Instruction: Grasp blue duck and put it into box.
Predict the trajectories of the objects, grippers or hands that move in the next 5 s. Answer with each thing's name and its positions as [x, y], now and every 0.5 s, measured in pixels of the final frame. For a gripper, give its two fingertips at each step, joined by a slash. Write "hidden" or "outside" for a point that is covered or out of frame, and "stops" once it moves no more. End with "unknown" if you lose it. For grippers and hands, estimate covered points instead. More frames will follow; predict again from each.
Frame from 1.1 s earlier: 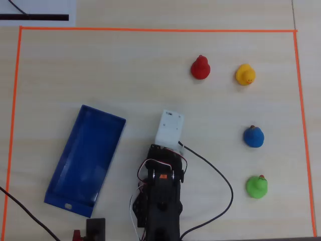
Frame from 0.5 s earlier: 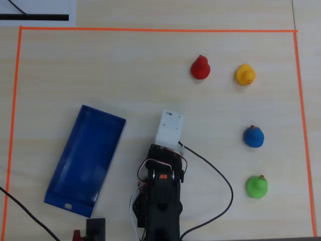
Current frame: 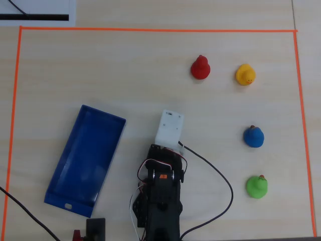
gripper: [162, 149]/[161, 149] [162, 149]/[161, 149] [162, 149]/[161, 149] [163, 149]/[156, 147] [163, 149]/[159, 148] [249, 121]/[234, 100] [316, 173]/[308, 147] [273, 155]/[264, 132] [276, 145]/[266, 121] [268, 144]/[258, 122] [262, 142]/[252, 120]

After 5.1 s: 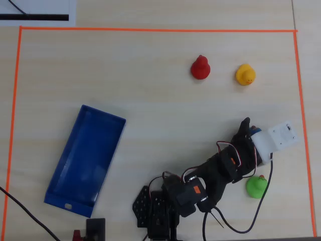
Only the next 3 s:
blue rubber duck: [254, 137] hidden hidden hidden hidden [88, 162] [91, 161]
gripper: [261, 143]/[251, 121] [260, 141]/[258, 138] [236, 107]/[235, 104] [116, 130]/[113, 128] [92, 146]/[82, 144] [123, 111]/[117, 109] [164, 119]/[164, 119]

